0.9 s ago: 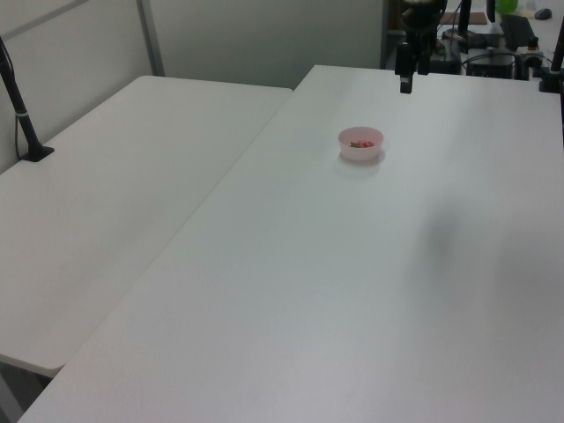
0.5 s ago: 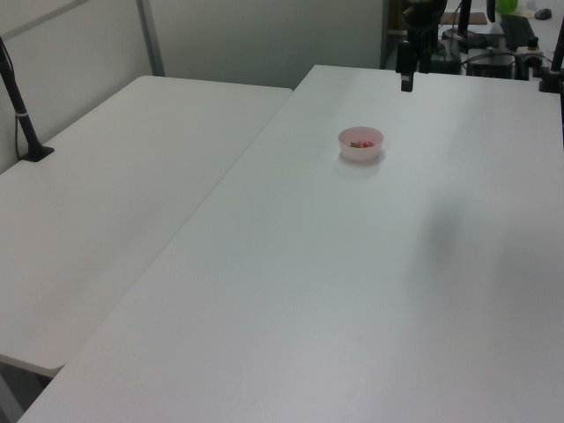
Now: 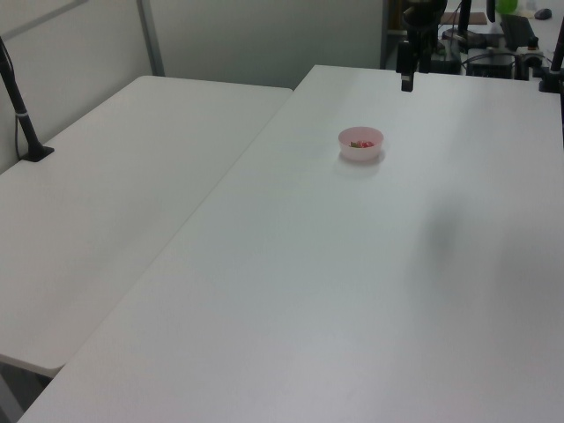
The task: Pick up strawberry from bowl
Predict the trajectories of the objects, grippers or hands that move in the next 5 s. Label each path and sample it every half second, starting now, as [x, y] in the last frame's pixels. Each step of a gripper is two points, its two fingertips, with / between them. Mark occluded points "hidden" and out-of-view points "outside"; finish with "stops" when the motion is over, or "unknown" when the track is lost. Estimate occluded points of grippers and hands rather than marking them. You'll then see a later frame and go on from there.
red strawberry: [361, 147] [361, 147] [361, 147] [361, 147] [362, 148] [362, 147] [358, 138] [358, 107] [359, 94] [353, 112] [351, 113]
gripper: [423, 73]/[407, 90] [407, 71]/[391, 87] [373, 115]/[358, 133] [368, 120]/[358, 137] [366, 136]/[357, 154] [362, 146]/[358, 156] [357, 139]/[353, 147] [356, 106]/[350, 112] [358, 92]/[349, 98] [359, 97]/[343, 108] [361, 78]/[340, 88]

